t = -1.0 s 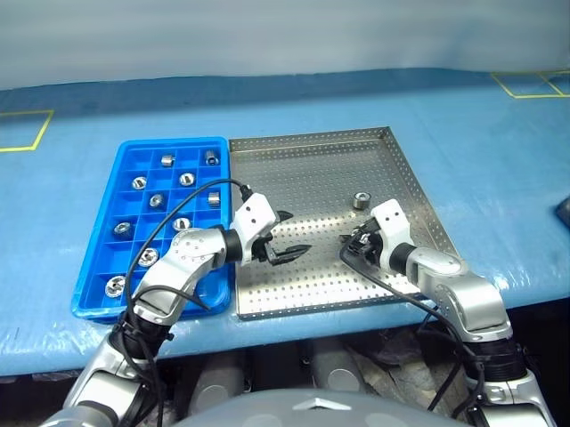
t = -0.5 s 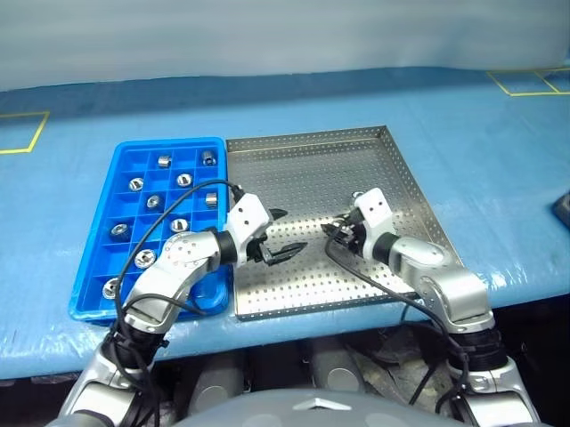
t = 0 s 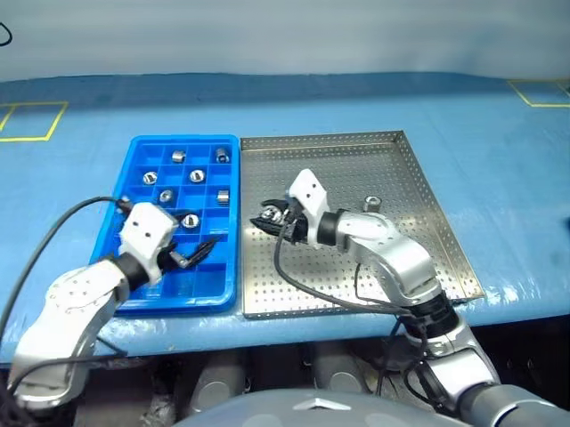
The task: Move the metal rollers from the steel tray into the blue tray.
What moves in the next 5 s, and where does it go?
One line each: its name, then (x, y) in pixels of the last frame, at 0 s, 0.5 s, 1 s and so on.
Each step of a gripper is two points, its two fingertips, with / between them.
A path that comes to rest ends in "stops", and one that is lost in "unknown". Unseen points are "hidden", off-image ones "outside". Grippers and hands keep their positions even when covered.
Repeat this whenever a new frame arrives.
metal roller: (271, 214) (223, 239) (202, 259) (196, 259) (197, 270) (186, 279) hidden hidden hidden (185, 281) (194, 275)
metal roller: (372, 206) (390, 213) (395, 216) (395, 218) (396, 218) hidden (370, 204) (368, 207) (328, 203) (288, 199) (242, 214)
left gripper: (218, 238)/(192, 213) (167, 270)/(127, 254) (166, 281)/(124, 266) (176, 282)/(138, 267) (199, 269)/(163, 250) (280, 230)/(256, 201) (321, 241)/(302, 208) (317, 245)/(298, 212) (277, 241)/(254, 211) (236, 238)/(210, 211) (192, 252)/(156, 231)
right gripper: (249, 221)/(261, 204) (202, 252)/(210, 230) (185, 272)/(191, 250) (179, 272)/(184, 251) (184, 234)/(198, 202) (323, 185)/(346, 176) (347, 195)/(367, 186) (346, 208)/(365, 196) (309, 208)/(326, 193) (272, 207)/(287, 190) (230, 226)/(241, 206)

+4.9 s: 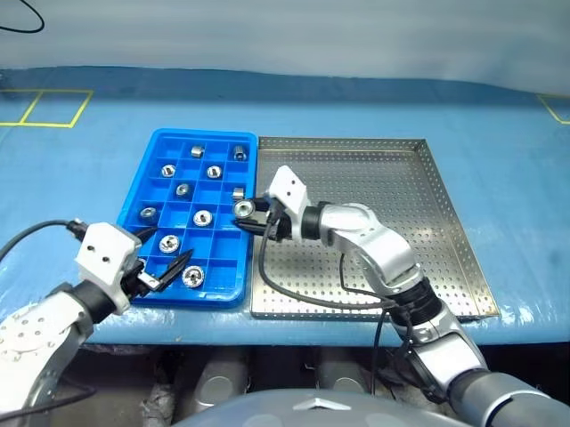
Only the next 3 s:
metal roller: (244, 209) (233, 233) (234, 240) (219, 247) hidden hidden hidden
left gripper: (193, 249)/(158, 228) (188, 261)/(151, 242) (211, 246)/(177, 223) (274, 208)/(245, 184) (297, 205)/(273, 180) (293, 210)/(268, 187) (289, 212)/(264, 189)
right gripper: (232, 222)/(244, 201) (222, 241)/(232, 220) (227, 214)/(244, 189) (317, 198)/(344, 179) (342, 204)/(371, 188) (333, 206)/(361, 187) (326, 203)/(351, 183)

